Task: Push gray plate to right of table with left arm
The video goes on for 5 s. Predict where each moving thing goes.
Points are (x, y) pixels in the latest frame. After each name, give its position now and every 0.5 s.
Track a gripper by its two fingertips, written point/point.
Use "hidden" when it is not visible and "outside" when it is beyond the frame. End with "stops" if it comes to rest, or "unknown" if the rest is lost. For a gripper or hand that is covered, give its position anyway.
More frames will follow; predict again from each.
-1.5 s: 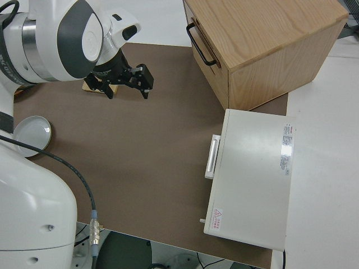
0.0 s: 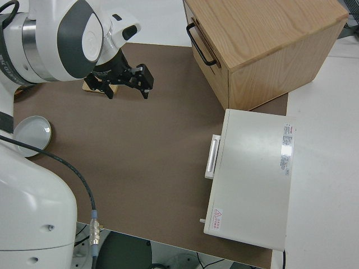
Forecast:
gray plate: (32, 136) (32, 136) (32, 136) (33, 137) (34, 137) (35, 138) (49, 140) (67, 143) (86, 146) (107, 150) (130, 154)
left gripper: outside outside (15, 133)/(12, 134) (16, 134)/(14, 135) (18, 135)/(16, 137) (20, 137)/(19, 139) (35, 140)/(33, 142) (52, 144)/(50, 146) (69, 147)/(68, 150) (90, 152)/(89, 154) (111, 156)/(110, 159)

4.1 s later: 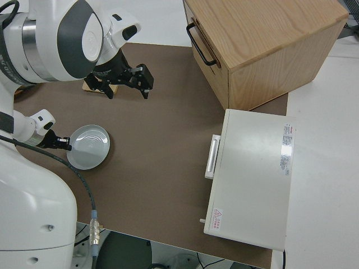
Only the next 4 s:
gray plate: (88, 147) (110, 151) (133, 154) (143, 156) (146, 157) stops
left gripper: (71, 148)/(70, 150) (93, 152)/(91, 155) (114, 157)/(113, 159) (124, 160)/(118, 162) (115, 151)/(103, 153) (82, 134)/(66, 134) (38, 120)/(22, 119) outside outside

